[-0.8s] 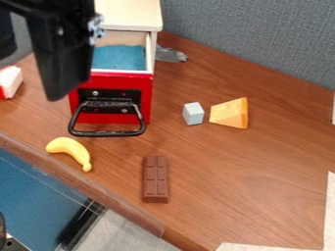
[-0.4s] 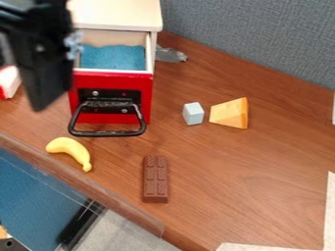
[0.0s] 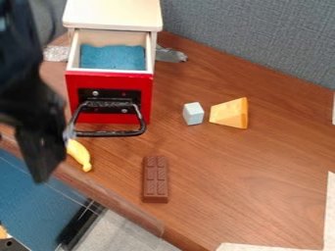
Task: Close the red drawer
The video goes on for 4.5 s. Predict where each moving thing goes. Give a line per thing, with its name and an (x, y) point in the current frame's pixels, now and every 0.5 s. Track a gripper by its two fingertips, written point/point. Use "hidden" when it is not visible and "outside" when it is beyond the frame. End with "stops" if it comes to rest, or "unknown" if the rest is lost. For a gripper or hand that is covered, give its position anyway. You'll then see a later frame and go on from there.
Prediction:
red drawer with black handle: (109, 80) (109, 80) (109, 80) (109, 80) (109, 80) (109, 73) (109, 66) (111, 60) (112, 57) (112, 56)
black robot gripper: (0, 173)/(40, 182) (20, 194)/(73, 205) (40, 188)/(92, 196) (58, 177)/(106, 182) (75, 166)/(120, 169) (85, 144)/(127, 145) (85, 124)/(126, 124) (82, 108)/(121, 107) (81, 100)/(119, 100) (72, 96)/(113, 97)

